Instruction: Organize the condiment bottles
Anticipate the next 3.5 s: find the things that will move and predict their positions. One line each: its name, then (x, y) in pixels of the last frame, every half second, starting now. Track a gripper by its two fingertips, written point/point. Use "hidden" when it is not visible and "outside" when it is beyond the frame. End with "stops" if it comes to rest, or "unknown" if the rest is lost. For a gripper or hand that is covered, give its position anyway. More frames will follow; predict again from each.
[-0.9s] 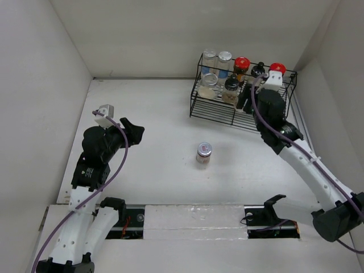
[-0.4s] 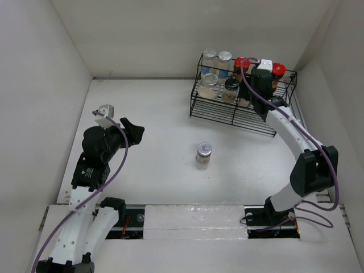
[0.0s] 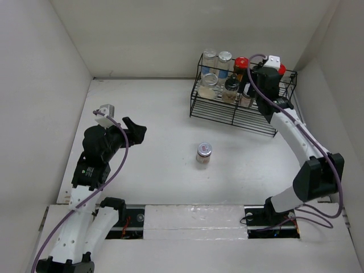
white-lidded spice jar: (204, 153) (204, 153) (204, 153) (219, 130) (248, 111) (268, 101) stops
robot's right gripper: (243, 83)/(264, 87) (211, 134)/(228, 130) (198, 155)/(214, 149) (207, 140)/(220, 136) (270, 86)/(285, 91) (262, 94)/(281, 100) (258, 81)/(280, 84) (231, 136)/(246, 125)

